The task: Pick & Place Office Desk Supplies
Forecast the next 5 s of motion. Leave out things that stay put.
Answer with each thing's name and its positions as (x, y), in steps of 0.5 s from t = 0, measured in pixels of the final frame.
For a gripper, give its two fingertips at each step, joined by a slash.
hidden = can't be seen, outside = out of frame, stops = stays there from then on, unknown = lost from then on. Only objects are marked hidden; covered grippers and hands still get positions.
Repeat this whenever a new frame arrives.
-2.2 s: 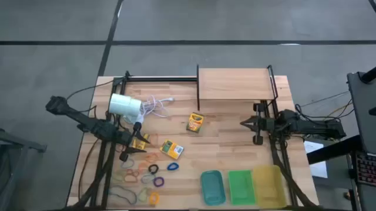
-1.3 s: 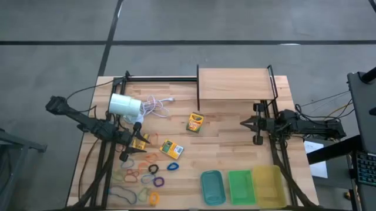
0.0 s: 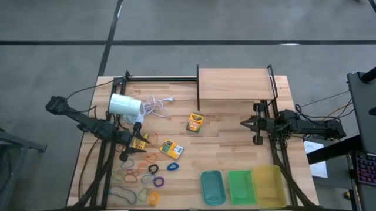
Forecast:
robot's left gripper: (150, 144)/(147, 152) (150, 144)/(147, 152) (150, 145)/(147, 153) (150, 144)/(147, 152) (150, 135)/(149, 143) (159, 136)/(159, 144) (160, 139)/(160, 148) (155, 137)/(158, 144) (153, 140)/(157, 145) (155, 141)/(160, 145) (154, 138)/(160, 142)

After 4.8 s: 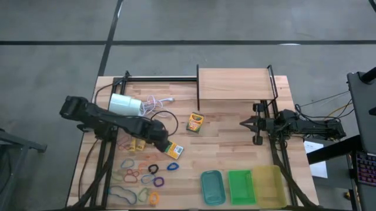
thin orange rubber band: hidden hidden hidden hidden hidden hidden (190, 145) (205, 160) (212, 177) (211, 183) (211, 182)
robot's left gripper: (155, 138)/(160, 141) (155, 139)/(160, 142) (157, 140)/(160, 143) (156, 141)/(159, 142) (159, 142)/(159, 142) (174, 133)/(174, 133) (191, 147)/(191, 147) (206, 168)/(206, 168) (210, 182)/(210, 183) (209, 188)/(209, 188) (209, 183)/(209, 183)

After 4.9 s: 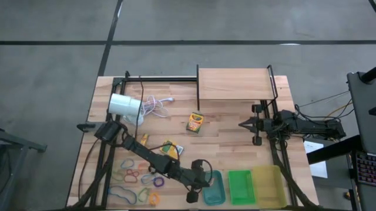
robot's left gripper: (210, 185)/(210, 185) (207, 181)/(207, 181) (207, 179)/(207, 183) (210, 179)/(210, 185) (209, 179)/(209, 185) (206, 178)/(206, 184) (183, 170)/(186, 175) (160, 159)/(165, 161) (154, 157)/(159, 158) (155, 158)/(159, 160) (158, 159)/(158, 159)

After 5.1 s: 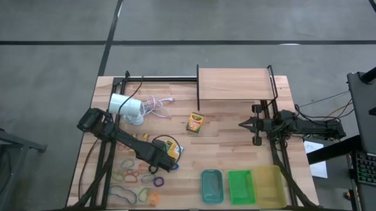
robot's left gripper: (158, 159)/(158, 159) (168, 155)/(168, 155) (188, 158)/(188, 158) (201, 174)/(201, 174) (206, 184)/(206, 184) (213, 185)/(213, 185) (209, 181)/(209, 181) (207, 179)/(207, 181) (207, 177)/(207, 185) (210, 177)/(209, 187) (203, 174)/(204, 182)

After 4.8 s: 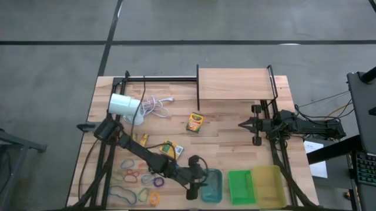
robot's left gripper: (208, 176)/(208, 185) (194, 171)/(197, 179) (165, 164)/(171, 168) (142, 165)/(148, 168) (139, 166)/(144, 169) (140, 167)/(144, 169) (140, 167)/(144, 169) (140, 168)/(144, 170) (141, 169)/(145, 172) (143, 166)/(147, 168) (142, 166)/(146, 169)

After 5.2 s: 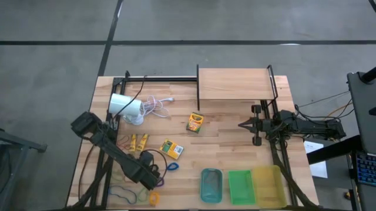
orange rubber band: hidden hidden hidden hidden hidden hidden hidden hidden (178, 158) (194, 171) (203, 179)
robot's left gripper: (142, 167)/(146, 170) (141, 169)/(145, 172) (139, 168)/(143, 171) (139, 168)/(143, 170) (140, 168)/(143, 170) (141, 169)/(142, 169) (144, 168)/(144, 169) (159, 158)/(159, 158) (179, 163)/(179, 163) (192, 177)/(192, 177) (204, 184)/(204, 184)

